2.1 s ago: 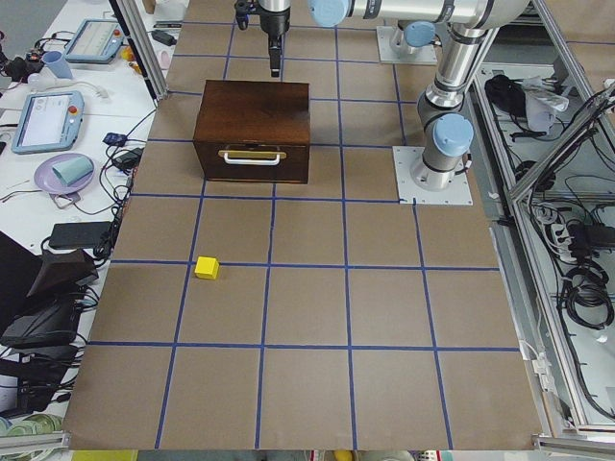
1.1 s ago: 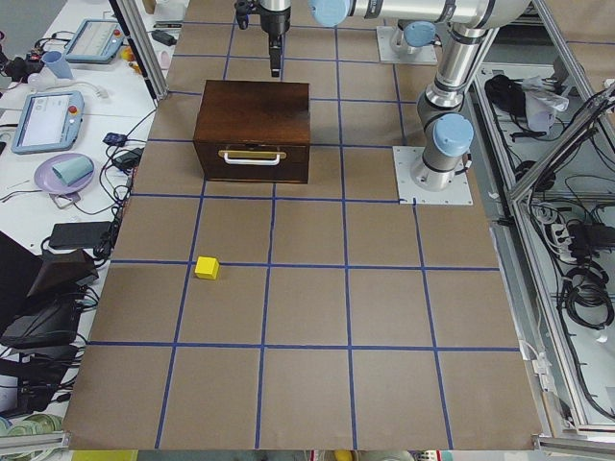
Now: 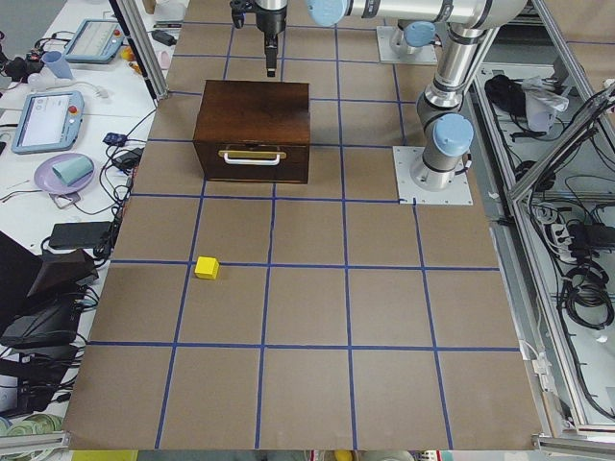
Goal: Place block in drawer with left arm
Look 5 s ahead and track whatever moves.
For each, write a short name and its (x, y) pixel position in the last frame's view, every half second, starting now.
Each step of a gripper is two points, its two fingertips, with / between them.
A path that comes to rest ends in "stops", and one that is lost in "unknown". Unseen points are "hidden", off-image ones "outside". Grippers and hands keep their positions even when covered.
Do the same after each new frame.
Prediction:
robot's left gripper: (271, 77)/(271, 56) (256, 98)/(255, 76) (238, 137)/(239, 114) (234, 165)/(236, 141) (241, 176)/(243, 150) (244, 180)/(248, 153) (250, 185)/(253, 158) (252, 187)/(254, 161) (251, 188)/(253, 166) (251, 199)/(254, 176) (252, 211)/(256, 188)

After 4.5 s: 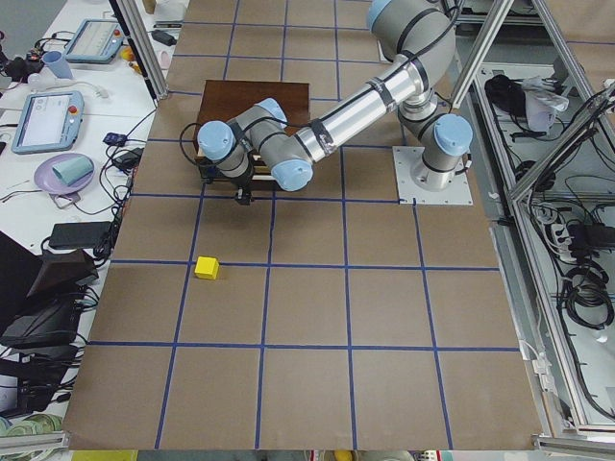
robot's left gripper: (251, 199)/(254, 177) (252, 212)/(256, 189) (253, 221)/(257, 198) (250, 220)/(254, 196) (238, 223)/(243, 198) (218, 250)/(224, 225) (207, 274)/(213, 249) (208, 278)/(213, 253) (209, 280)/(214, 256) (209, 280)/(214, 259) (210, 278)/(214, 262)

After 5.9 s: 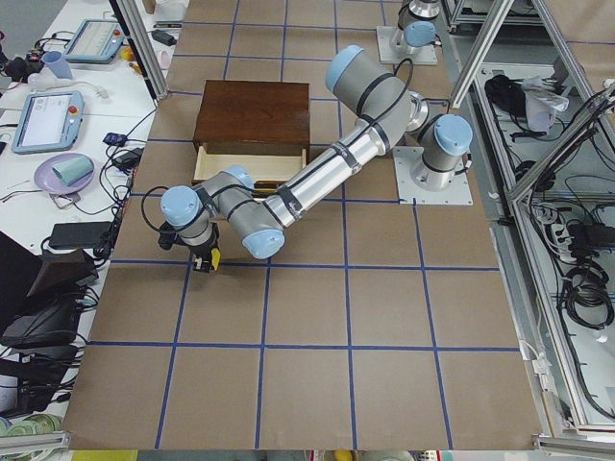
yellow block: (208, 257) (228, 219) (246, 183) (250, 167) (254, 155) (254, 162) (254, 168) stops
robot's left gripper: (216, 255)/(220, 239) (236, 226)/(240, 210) (251, 193)/(254, 177) (258, 164)/(259, 149) (260, 167)/(260, 153) (259, 177)/(259, 164) (258, 176)/(258, 154) (263, 158)/(262, 134) (275, 129)/(274, 104) (287, 102)/(287, 79) (289, 81)/(287, 61)

